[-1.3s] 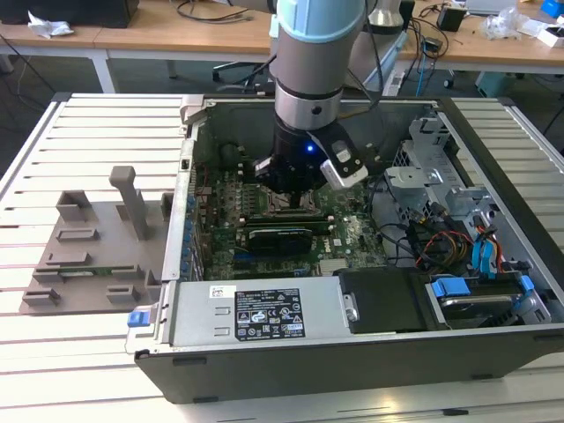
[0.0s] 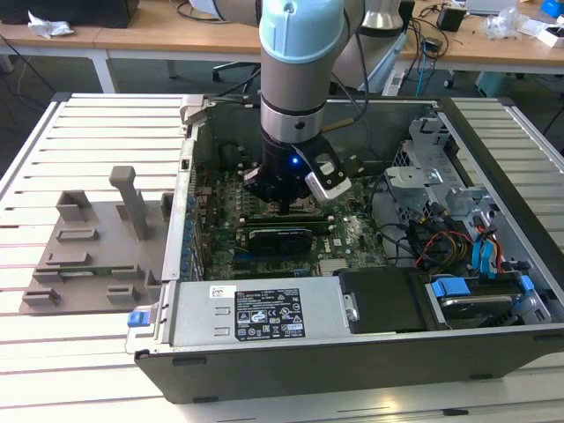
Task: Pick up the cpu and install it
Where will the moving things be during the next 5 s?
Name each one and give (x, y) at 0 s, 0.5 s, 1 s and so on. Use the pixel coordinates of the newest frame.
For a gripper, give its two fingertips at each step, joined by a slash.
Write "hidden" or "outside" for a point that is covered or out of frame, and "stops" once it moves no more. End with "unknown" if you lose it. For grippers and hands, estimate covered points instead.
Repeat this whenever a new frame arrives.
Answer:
gripper: (283, 212)/(283, 212) (280, 214)/(280, 214) (276, 215)/(275, 215) (272, 215)/(272, 215) (270, 213)/(270, 213) (268, 213)/(267, 213) (267, 213)/(267, 213) (268, 214)/(267, 214) (271, 210)/(271, 210) (286, 207)/(286, 207) (292, 202)/(291, 202)

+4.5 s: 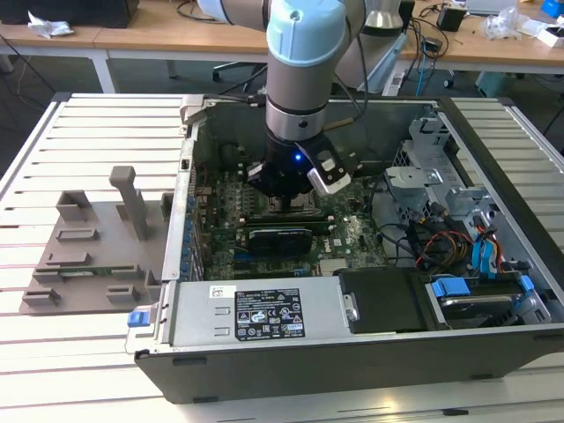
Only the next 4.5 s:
gripper: (286, 207)/(286, 207) (292, 202)/(291, 202) (293, 196)/(292, 196) (294, 187)/(293, 187) (295, 177)/(295, 177) (296, 166)/(296, 166) (297, 156)/(297, 156) (299, 141)/(299, 141) (301, 130)/(300, 130) (301, 130)/(300, 130)

